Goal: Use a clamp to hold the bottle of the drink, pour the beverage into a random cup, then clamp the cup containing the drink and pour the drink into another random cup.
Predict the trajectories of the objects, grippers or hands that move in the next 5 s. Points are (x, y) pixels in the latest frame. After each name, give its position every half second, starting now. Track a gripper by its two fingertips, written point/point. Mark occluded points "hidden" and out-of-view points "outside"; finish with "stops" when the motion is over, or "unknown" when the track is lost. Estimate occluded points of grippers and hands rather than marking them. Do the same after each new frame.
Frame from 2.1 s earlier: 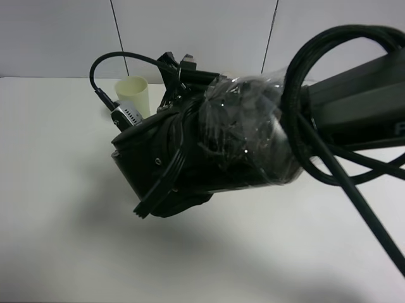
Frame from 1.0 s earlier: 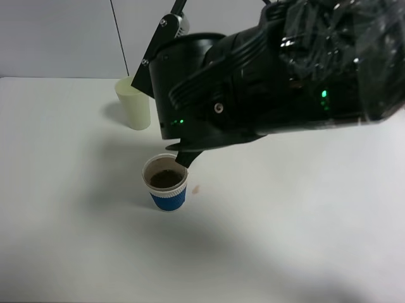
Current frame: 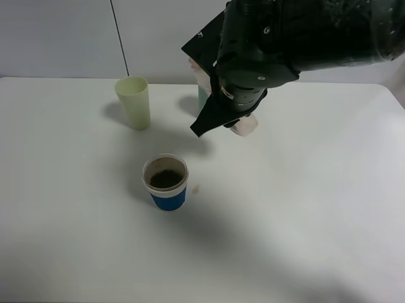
clear plastic drink bottle: (223, 100) (222, 99) (212, 99) (224, 115) (251, 123) (267, 109) (276, 93) (276, 100) (275, 108) (279, 110) (282, 112)
right gripper: (195, 134)/(215, 104) (200, 129)/(218, 102) (194, 131)/(209, 104) (211, 148)/(223, 119) (239, 155)/(247, 129) (253, 142)/(259, 118) (261, 126)/(266, 104) (258, 129)/(266, 109) (254, 134)/(265, 115) (256, 133)/(268, 115) (258, 133)/(271, 116)

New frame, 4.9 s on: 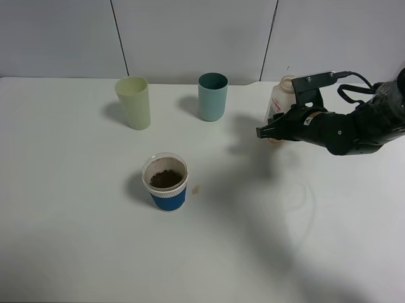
right gripper: (258, 133)/(271, 116) (258, 133)/(271, 116) (258, 133)/(270, 116) (258, 131)/(268, 114) (258, 134)/(261, 114) (261, 121)/(263, 100) (276, 97)/(272, 74) (298, 78)/(287, 54) (340, 82)/(315, 56) outside outside

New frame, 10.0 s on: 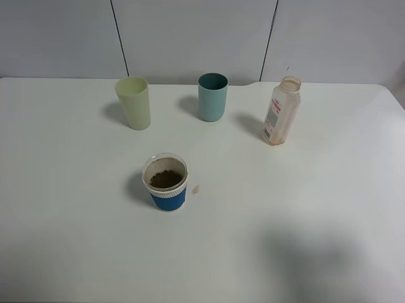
left gripper: outside outside outside outside (69, 156)/(12, 135) (87, 162)/(35, 140) (105, 175)/(58, 151) (123, 192)/(81, 167) (129, 199)/(90, 170) (141, 214)/(106, 181) (149, 226)/(117, 190)

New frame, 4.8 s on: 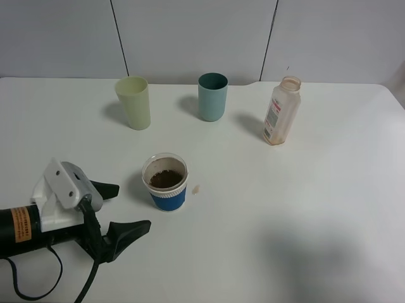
blue and white cup: (166, 182) (166, 182) (166, 182) (166, 182) (166, 182) (166, 182) (166, 182) (167, 182) (169, 181) (173, 180) (172, 174)
left gripper: (149, 226)/(118, 190) (149, 224)/(118, 187) (158, 208)/(126, 173) (163, 207)/(132, 171) (164, 211)/(135, 174) (172, 211)/(142, 174) (183, 211)/(150, 172) (193, 204)/(160, 165) (200, 199)/(168, 160) (200, 200)/(173, 164) (196, 190)/(173, 159)

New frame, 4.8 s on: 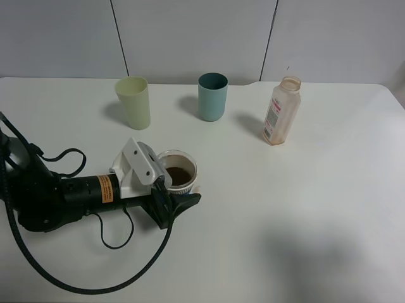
blue and white cup: (175, 179) (167, 165) (158, 151) (125, 138) (75, 127) (58, 118) (60, 109) (55, 87) (60, 80) (65, 80) (73, 74)
left gripper: (200, 198)/(176, 164) (191, 180)/(167, 152) (182, 162)/(159, 140) (151, 145)/(129, 128) (105, 130)/(84, 116) (88, 119)/(67, 108) (88, 110)/(69, 99) (82, 92)/(65, 81) (84, 86)/(69, 75) (88, 87)/(74, 76) (95, 85)/(83, 73)

